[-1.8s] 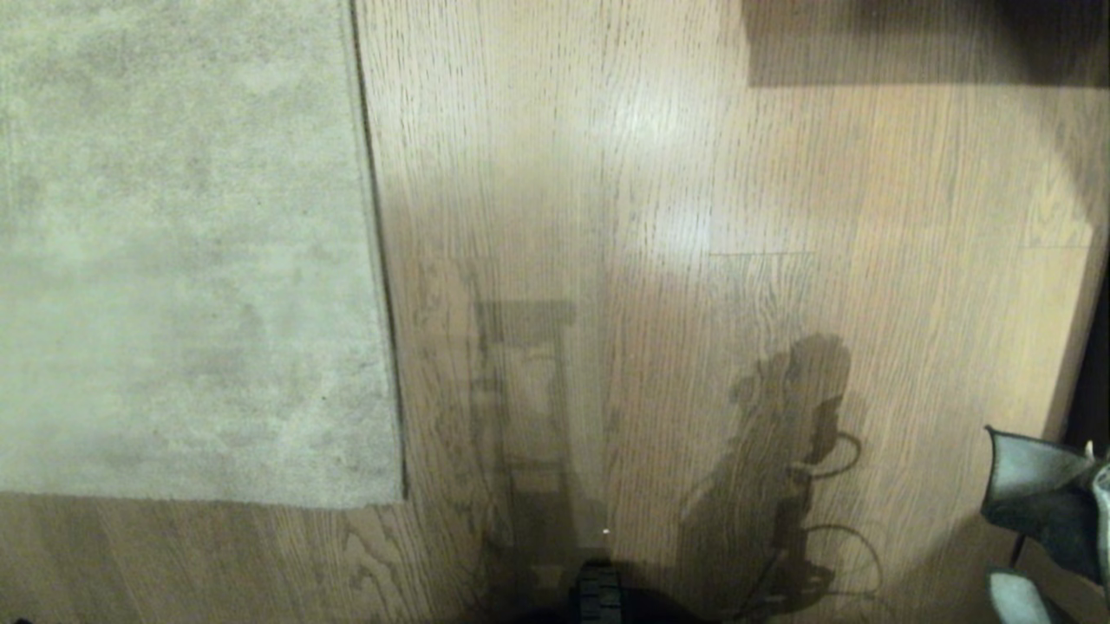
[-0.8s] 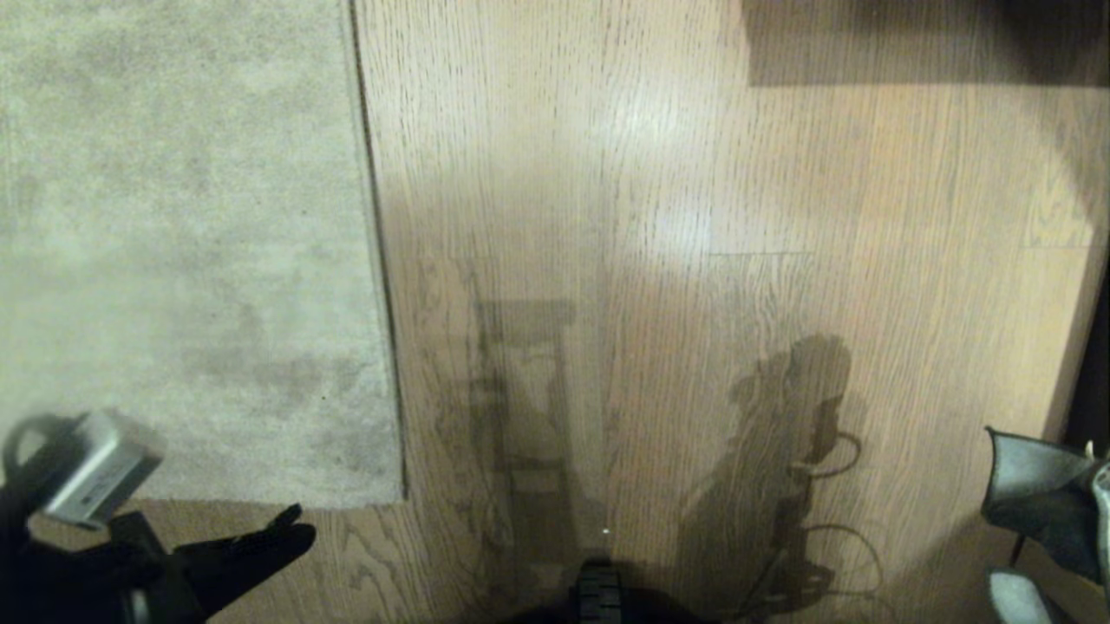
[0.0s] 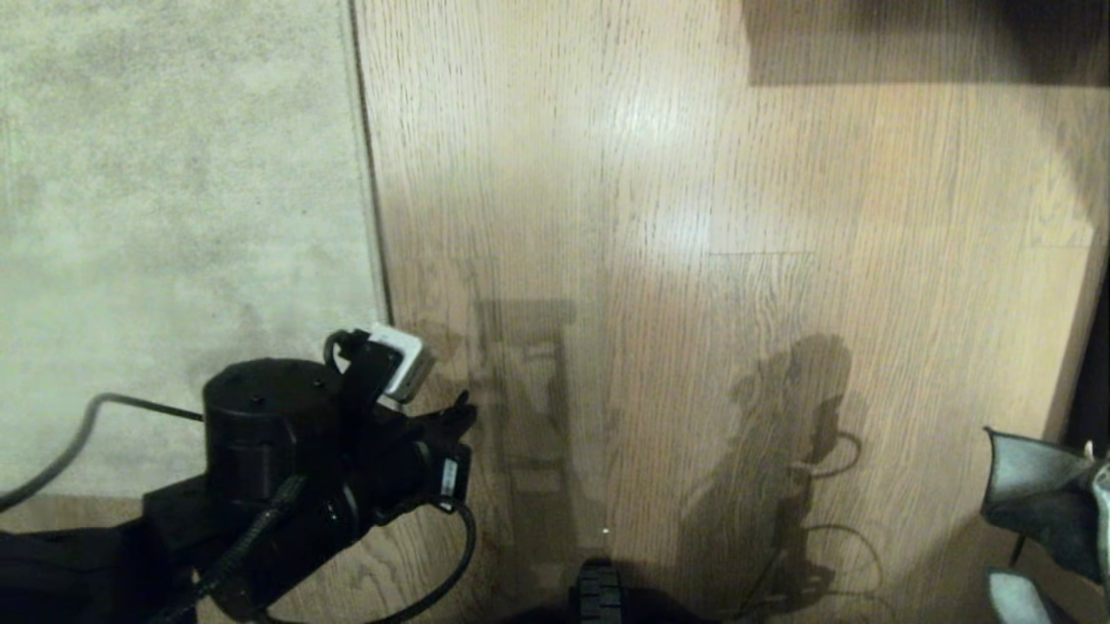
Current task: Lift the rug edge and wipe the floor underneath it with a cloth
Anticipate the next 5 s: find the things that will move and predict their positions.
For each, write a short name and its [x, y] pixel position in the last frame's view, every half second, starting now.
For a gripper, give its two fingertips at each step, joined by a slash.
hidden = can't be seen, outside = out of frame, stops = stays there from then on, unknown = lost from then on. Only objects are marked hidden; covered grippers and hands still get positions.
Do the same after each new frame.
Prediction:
robot's left gripper: [489, 422]/[491, 423] [500, 405]/[502, 406] [446, 411]/[448, 412] [402, 407]/[404, 408] [396, 407]/[398, 408] [390, 401]/[413, 409] [370, 372]/[425, 398] [352, 342]/[416, 377] [337, 314]/[405, 350] [317, 328]/[387, 364] [280, 354]/[351, 394]

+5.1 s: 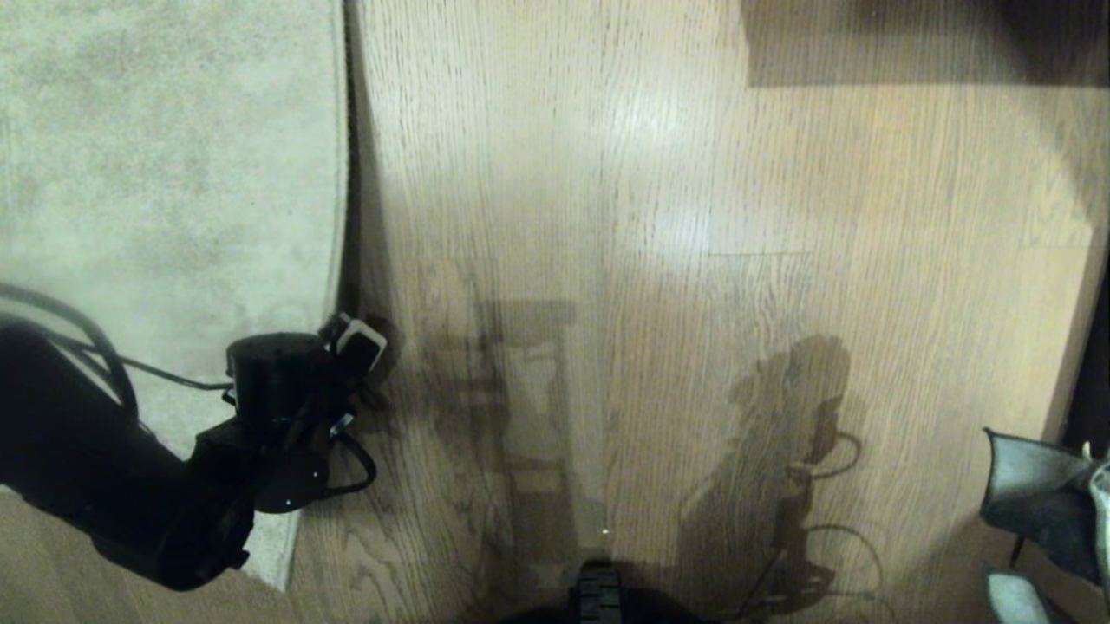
light grey rug: [168, 255] [163, 251] [166, 251] [166, 253] [167, 252] [168, 250] [169, 247] [172, 241] [177, 240] [200, 238] [212, 239]
robot's left gripper: [270, 364]/[342, 406] [243, 399]/[319, 444] [219, 436]/[300, 480] [238, 463]/[302, 497] [268, 482]/[274, 485] [281, 480]/[288, 483] [264, 476]/[272, 479] [249, 465]/[257, 468] [249, 462]/[257, 465] stops

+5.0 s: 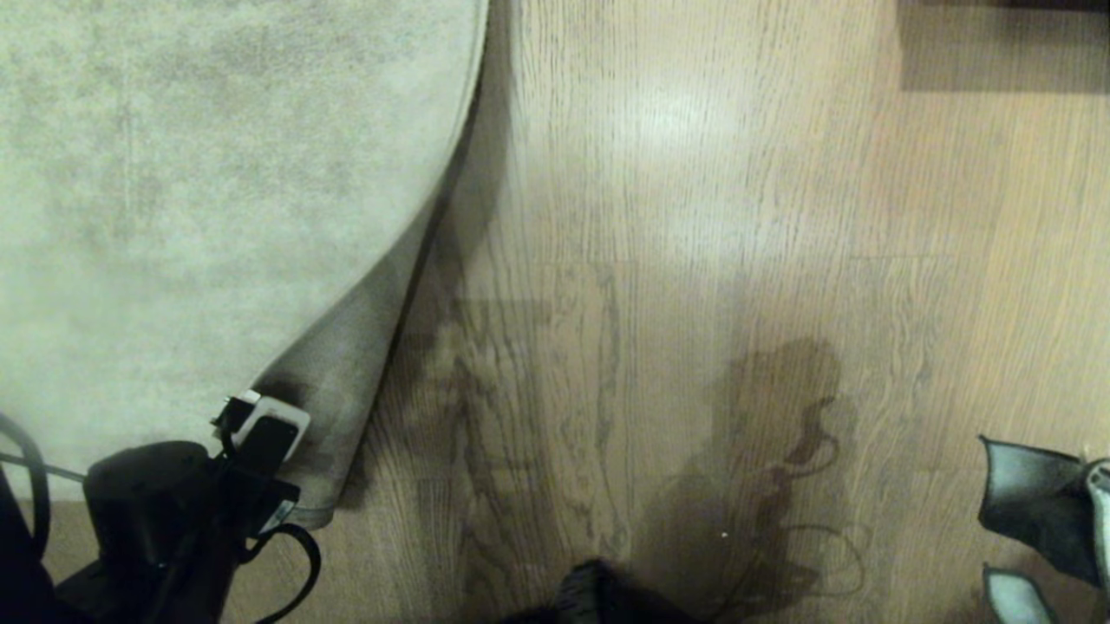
light grey rug: [212, 239] [209, 237] [193, 241] [178, 246] stops
grey and pale blue cloth: [1054, 525] [1054, 525] [1054, 525] [1054, 525] [1054, 525] [1054, 525] [1054, 525] [1054, 525] [1045, 509] [1031, 484] [950, 412]
robot's left gripper: [255, 457]/[263, 459] [259, 436]/[267, 439] [174, 441]/[184, 442] [121, 435]/[132, 436] [122, 425]/[133, 426] [109, 422]/[120, 423] [110, 426]/[121, 427] stops
robot's right gripper: outside outside outside outside outside outside outside outside outside outside [1020, 433]/[1025, 427]

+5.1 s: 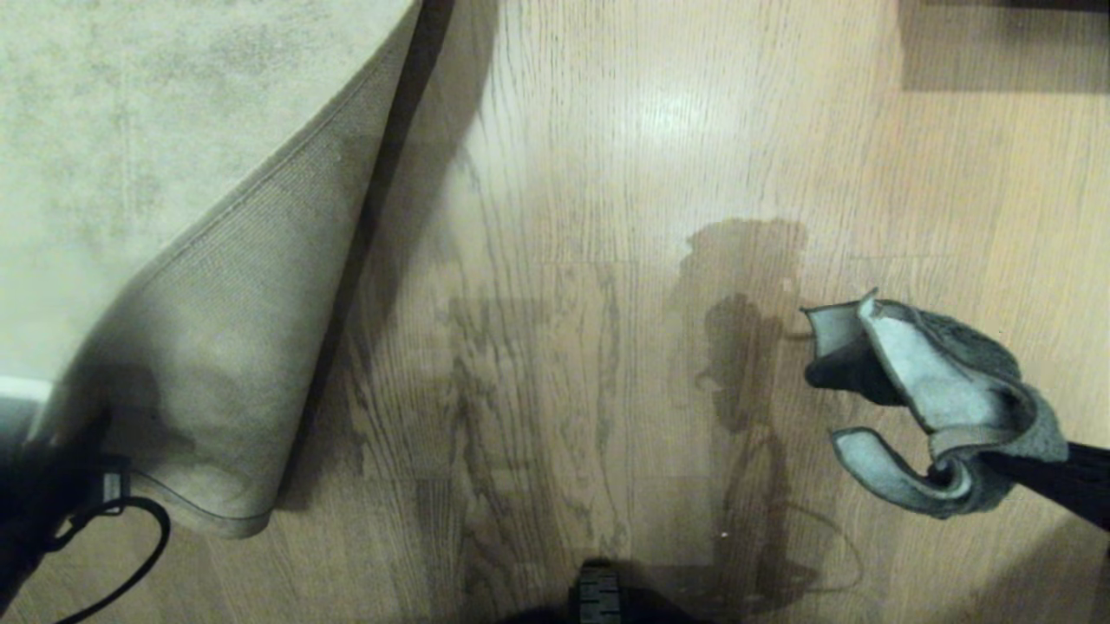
grey and pale blue cloth: [938, 402] [776, 385] [630, 371] [510, 387] [441, 401] [412, 394] [422, 361] [447, 317] [454, 281] [377, 342] [312, 451]
robot's right gripper: [998, 431]/[1003, 425] [823, 412]/[825, 406] [650, 396]/[654, 390] [517, 422]/[523, 416] [430, 437]/[436, 431] [401, 436]/[407, 431] [412, 405]/[418, 401] [441, 344]/[447, 341] [458, 295]/[464, 292] [360, 373]/[368, 368] [296, 503]/[305, 495]

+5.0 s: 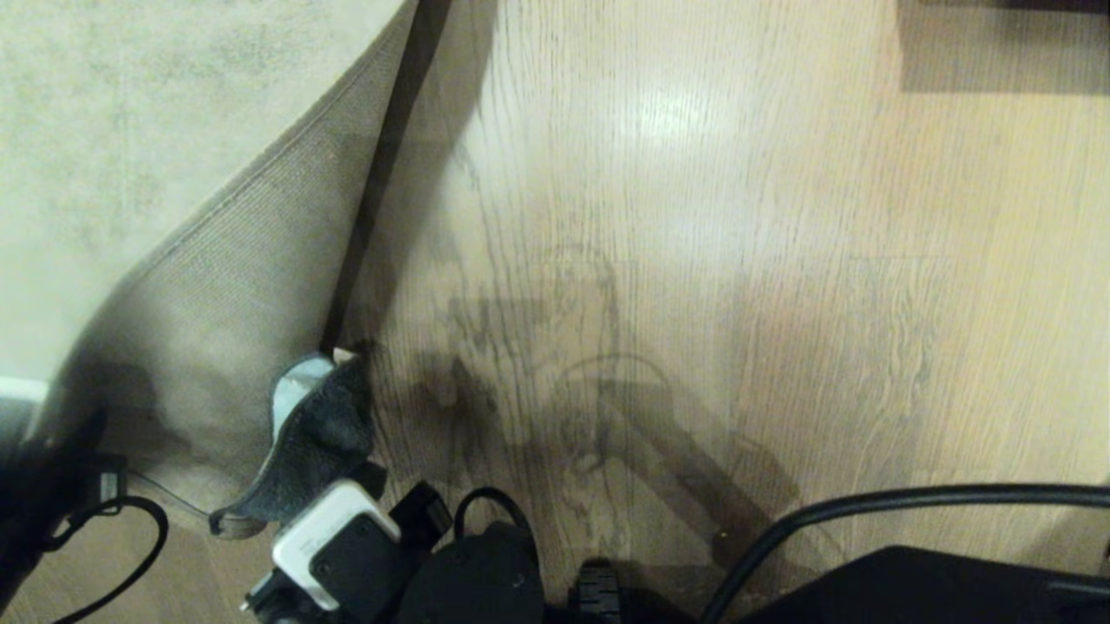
grey and pale blue cloth: [312, 451] [325, 483] [351, 488] [403, 424] [433, 366] [448, 298] [413, 327] [375, 395] [400, 398] [439, 325] [435, 302]
robot's right gripper: [296, 503]/[305, 495] [304, 554]/[312, 547] [330, 541]/[336, 535] [402, 451]/[407, 447] [438, 357]/[443, 354] [469, 276]/[474, 275] [400, 361]/[406, 358] [349, 449]/[355, 445] [398, 423]/[403, 420] [460, 316]/[465, 314] [454, 273]/[460, 271]

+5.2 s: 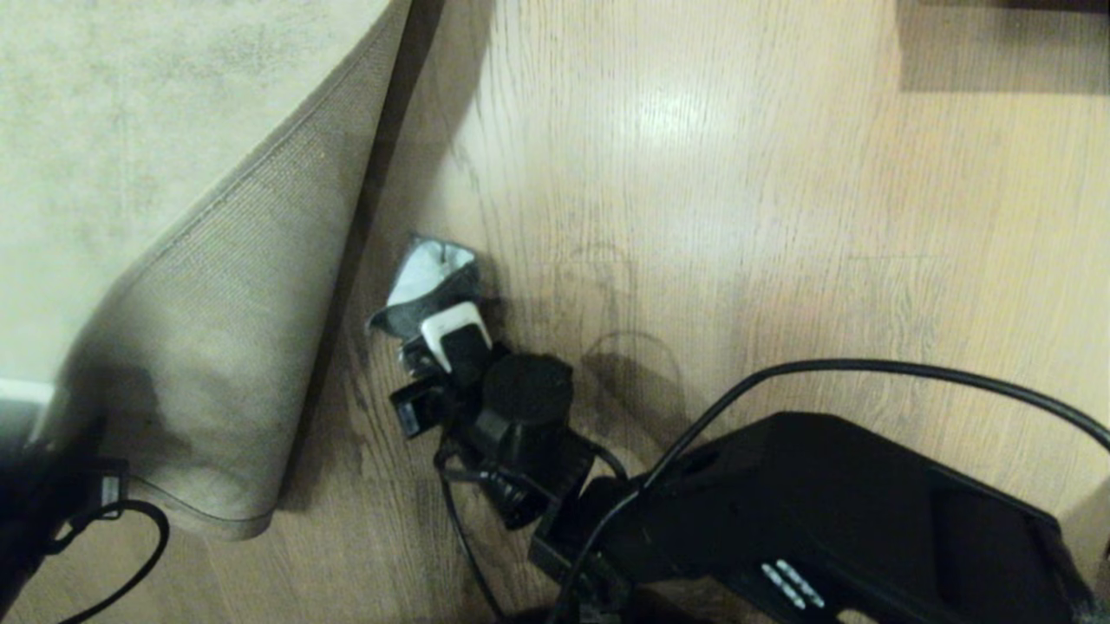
grey and pale blue cloth: [430, 300] [385, 446] [380, 477] [407, 417] [444, 337] [477, 273] [534, 234] [726, 213] [867, 249] [966, 334] [1054, 422]
robot's left gripper: [101, 441]/[113, 441] [101, 440]/[113, 441] [101, 440]/[112, 441] [104, 445]/[115, 445] [105, 447]/[116, 447] [106, 446]/[117, 446] [105, 445]/[116, 446] [106, 448]/[117, 449] [116, 444]/[127, 445] [131, 440]/[142, 441] [131, 440]/[142, 440]
robot's right gripper: [415, 333]/[421, 330] [366, 491]/[372, 486] [365, 522]/[370, 517] [397, 434]/[402, 431] [451, 315]/[456, 313] [465, 269]/[471, 268] [556, 216]/[562, 215] [739, 185]/[745, 184] [970, 257]/[977, 256] [1099, 368]/[1108, 368] outside

